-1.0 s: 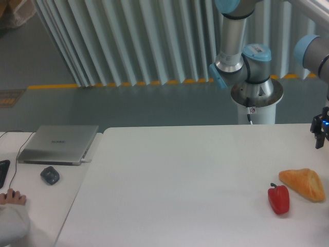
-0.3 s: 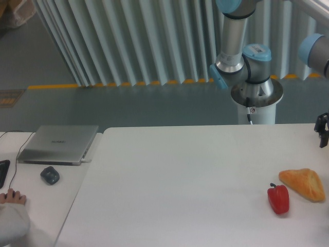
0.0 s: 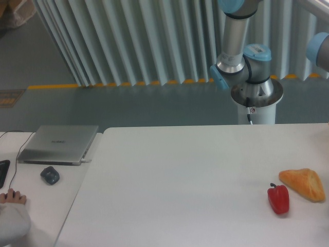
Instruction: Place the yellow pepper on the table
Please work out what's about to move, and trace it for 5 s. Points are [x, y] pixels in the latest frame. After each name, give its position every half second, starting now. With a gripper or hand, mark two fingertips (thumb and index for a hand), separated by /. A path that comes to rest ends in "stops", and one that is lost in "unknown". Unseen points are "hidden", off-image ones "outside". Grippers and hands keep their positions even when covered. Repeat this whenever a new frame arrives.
yellow bell pepper: hidden hidden hidden hidden hidden hidden hidden hidden [282, 193] [253, 209] [250, 213]
human hand: [3, 195]/[11, 189] [3, 194]/[11, 189] [3, 192]/[11, 189] [3, 192]/[11, 189] [4, 192]/[11, 189] [4, 192]/[11, 189] [7, 189]/[15, 186] [8, 190]/[16, 186] [6, 193]/[14, 187] stops
gripper: outside outside outside outside outside outside outside outside [291, 192]/[284, 188] [261, 207]/[255, 203] [270, 208]/[247, 194]

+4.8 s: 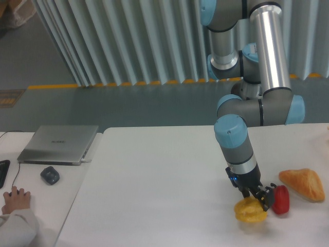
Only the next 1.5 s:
yellow bell pepper: [250, 210] [249, 216] stops
gripper: [267, 209]/[249, 198] [272, 201]/[248, 188] [325, 181]/[300, 161] outside/[314, 167]

